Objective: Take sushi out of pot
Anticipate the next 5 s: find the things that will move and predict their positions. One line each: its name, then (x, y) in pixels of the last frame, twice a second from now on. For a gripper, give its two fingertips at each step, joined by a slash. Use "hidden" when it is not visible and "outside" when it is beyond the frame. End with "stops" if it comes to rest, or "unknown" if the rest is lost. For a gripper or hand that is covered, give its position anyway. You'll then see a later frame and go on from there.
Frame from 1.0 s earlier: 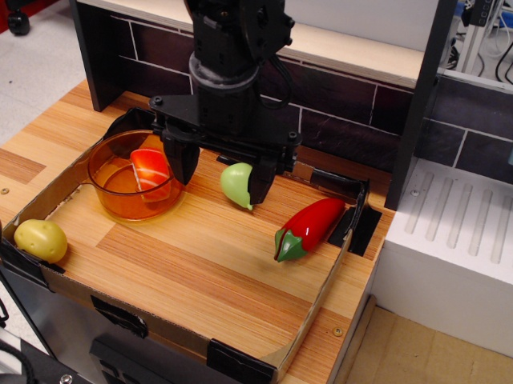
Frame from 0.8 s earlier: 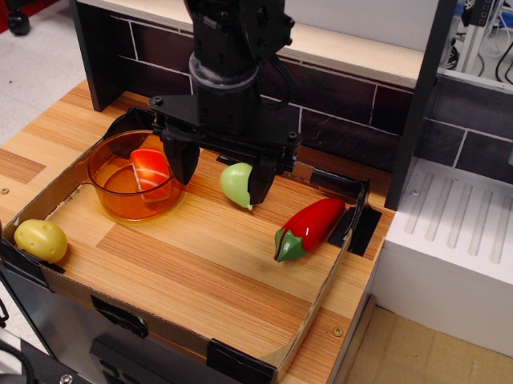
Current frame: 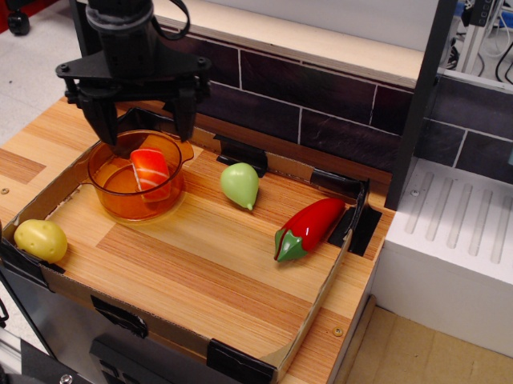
salmon sushi: (151, 174) (151, 174) (151, 174) (149, 174) (137, 173) (126, 134) (115, 95) (158, 209) (197, 256) (198, 267) (198, 277)
black gripper: (111, 145)/(185, 142) (86, 147)/(155, 133) (95, 176)/(159, 158) (105, 183)/(165, 166) (111, 185)/(161, 172) (100, 147)/(150, 132) (89, 109)/(139, 91) (132, 214)/(186, 218) (172, 258)/(222, 266) (158, 240)/(219, 244) (131, 202)/(212, 199)

